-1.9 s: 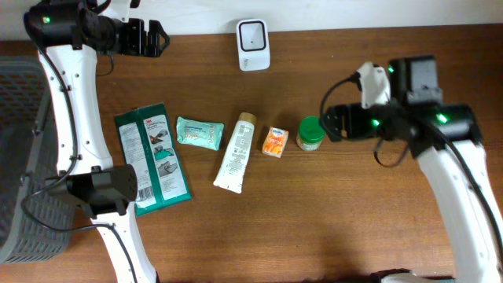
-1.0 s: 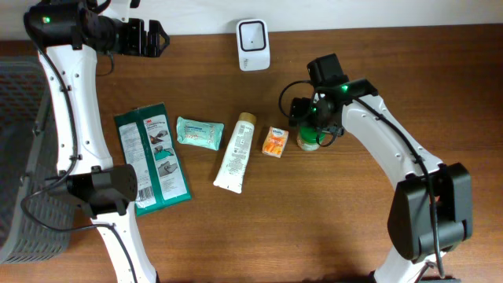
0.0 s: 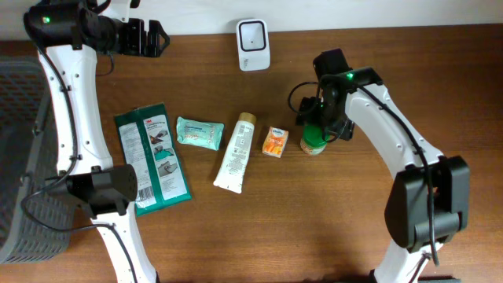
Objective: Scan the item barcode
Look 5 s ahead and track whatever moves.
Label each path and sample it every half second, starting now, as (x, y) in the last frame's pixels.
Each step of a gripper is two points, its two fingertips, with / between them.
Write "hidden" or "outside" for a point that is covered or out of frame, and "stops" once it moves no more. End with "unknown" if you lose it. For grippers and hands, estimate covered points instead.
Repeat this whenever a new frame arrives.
green-lidded jar: (314, 138) (313, 138) (319, 119) (316, 125) (317, 132) (319, 139) (319, 141) (319, 141) (319, 141) (319, 141) (313, 136)
robot's right gripper: (300, 124)/(331, 134) (303, 136)/(321, 141) (309, 121)/(325, 117) (315, 132)/(322, 118) (318, 149)/(322, 130) (300, 135)/(329, 120) (293, 118)/(328, 124) (300, 123)/(334, 130) (304, 134)/(330, 137) (305, 139)/(330, 141) (308, 140)/(327, 142)

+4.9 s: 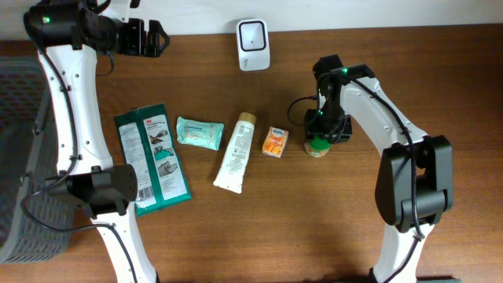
green-lidded jar: (319, 141) (290, 117) (266, 90) (271, 82) (256, 44) (254, 12) (258, 7) (259, 7) hidden hidden hidden
robot's right gripper: (308, 140)/(327, 142) (283, 114)/(299, 114) (265, 89)/(275, 89) (267, 86)/(279, 81) (255, 45)/(270, 35) (255, 27)/(261, 12) (264, 26)/(268, 10) (264, 29)/(270, 14) (288, 59)/(305, 48) (341, 110)/(359, 110) (377, 127)/(394, 132)

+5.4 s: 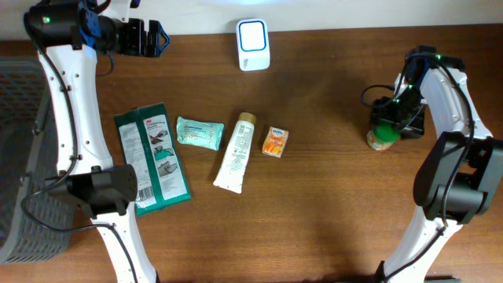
small orange packet: (275, 142) (275, 142) (275, 142) (275, 142) (274, 142) (273, 144) (279, 153) (289, 162) (293, 166) stops
robot's right gripper: (370, 130)/(399, 139) (364, 102)/(396, 110) (302, 112)/(328, 116) (278, 130)/(294, 134) (281, 145)/(288, 149) (276, 148)/(277, 149) (294, 137)/(294, 137) (307, 144)/(307, 144) (301, 164)/(313, 165) (296, 169)/(307, 170) (300, 171)/(301, 171)

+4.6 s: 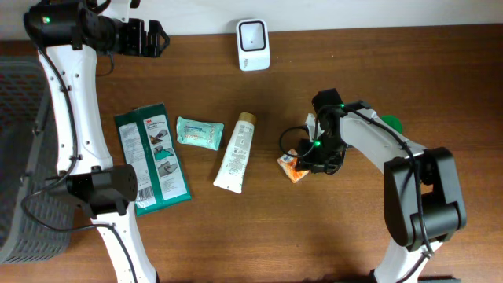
small orange packet: (293, 166) (293, 166) (271, 134) (277, 107) (278, 78) (275, 49) (259, 19) (258, 18) (257, 17) (292, 40) (350, 85)
robot's right gripper: (296, 169)/(308, 170) (300, 171)/(300, 171) (278, 137)/(278, 137) (282, 112)/(282, 113) (278, 120)/(278, 120) (284, 53)/(284, 53) (267, 26)/(268, 26) (265, 32)/(265, 32) (263, 38)/(263, 38) (315, 59)/(315, 59) (360, 94)/(360, 94)

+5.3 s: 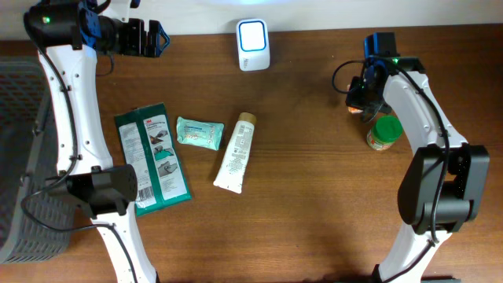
small orange packet: (357, 99) (359, 105) (360, 110) (362, 116) stops
robot's right gripper: (362, 105)/(363, 105) (358, 106)/(367, 109) (343, 85)/(357, 88) (278, 112)/(293, 114) (259, 126)/(272, 127) (259, 134)/(272, 136) (256, 133)/(269, 135) (248, 130)/(261, 133) (240, 134)/(253, 136) (236, 138)/(249, 140) (234, 140)/(246, 142)

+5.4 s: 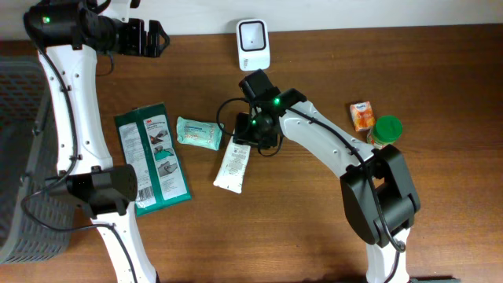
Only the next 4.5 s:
white tube with gold cap: (236, 154) (236, 154) (236, 154) (236, 154) (241, 154) (251, 152) (250, 152) (245, 154) (253, 139) (260, 126)
robot's right gripper: (234, 140)/(246, 142) (233, 140)/(245, 143) (224, 145)/(236, 147) (224, 145)/(236, 146) (212, 161)/(225, 161) (223, 154)/(235, 153) (258, 144)/(271, 143) (243, 157)/(255, 155) (247, 157)/(247, 157) (260, 120)/(261, 120)

